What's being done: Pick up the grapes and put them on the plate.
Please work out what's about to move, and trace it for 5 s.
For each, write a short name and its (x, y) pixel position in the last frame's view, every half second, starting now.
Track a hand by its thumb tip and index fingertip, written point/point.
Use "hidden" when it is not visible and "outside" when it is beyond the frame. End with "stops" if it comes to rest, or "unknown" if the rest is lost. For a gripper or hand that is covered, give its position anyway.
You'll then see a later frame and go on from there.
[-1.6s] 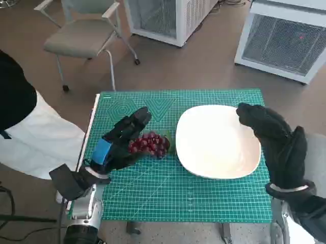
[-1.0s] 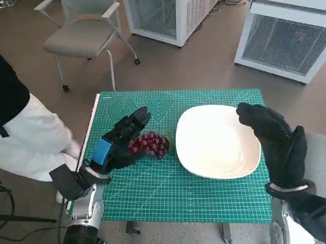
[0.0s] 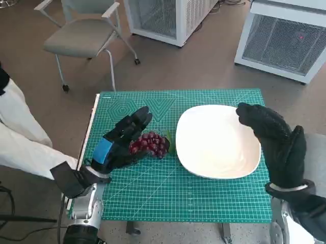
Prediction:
left black-gloved robot hand: (148, 151)/(151, 115) (150, 153)/(157, 116) (153, 155)/(162, 117) (154, 157)/(165, 119) (153, 157)/(165, 122) (151, 157)/(158, 127) (150, 156)/(158, 131) (150, 156)/(159, 131) (150, 155)/(160, 129) (151, 154)/(161, 129) (152, 154)/(163, 131)

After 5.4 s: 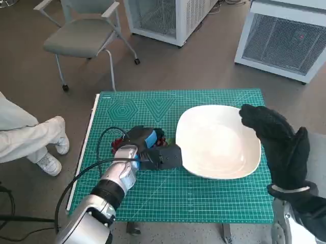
bunch of red grapes: (144, 145) (143, 144) (141, 137) (143, 130) (145, 128) (147, 127) (157, 124) (195, 117) (208, 119) (215, 124) (221, 127)
left black-gloved robot hand: (152, 154)/(163, 133) (150, 152)/(162, 132) (150, 145)/(162, 125) (154, 138)/(166, 116) (157, 137)/(169, 114) (160, 136)/(172, 112) (169, 134)/(182, 110) (205, 129)/(218, 104) (218, 131)/(231, 107) (226, 134)/(239, 112) (231, 138)/(245, 116)
right black-gloved robot hand: (303, 128)/(243, 107) (303, 127)/(243, 106) (304, 127)/(243, 106) (303, 125)/(242, 104) (304, 124)/(243, 103) (305, 124)/(243, 103) (308, 124)/(246, 102) (321, 128)/(257, 102) (324, 132)/(262, 103) (325, 135)/(265, 105) (325, 139)/(268, 106)

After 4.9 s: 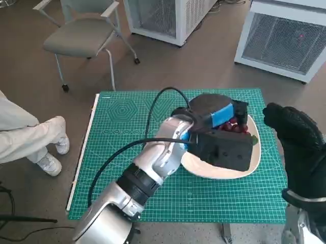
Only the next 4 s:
bunch of red grapes: (221, 127) (219, 129) (213, 135) (215, 147) stops
left black-gloved robot hand: (232, 137)/(245, 116) (229, 138)/(245, 114) (225, 137)/(243, 107) (221, 132)/(242, 101) (223, 129)/(235, 91) (200, 122)/(208, 81) (182, 124)/(189, 83) (167, 132)/(174, 93) (153, 139)/(160, 103)
right black-gloved robot hand: (325, 138)/(268, 106) (325, 139)/(268, 107) (325, 138)/(266, 107) (325, 136)/(264, 106) (325, 134)/(262, 106) (324, 132)/(260, 105) (322, 131)/(258, 104) (321, 129)/(257, 103) (319, 128)/(255, 103)

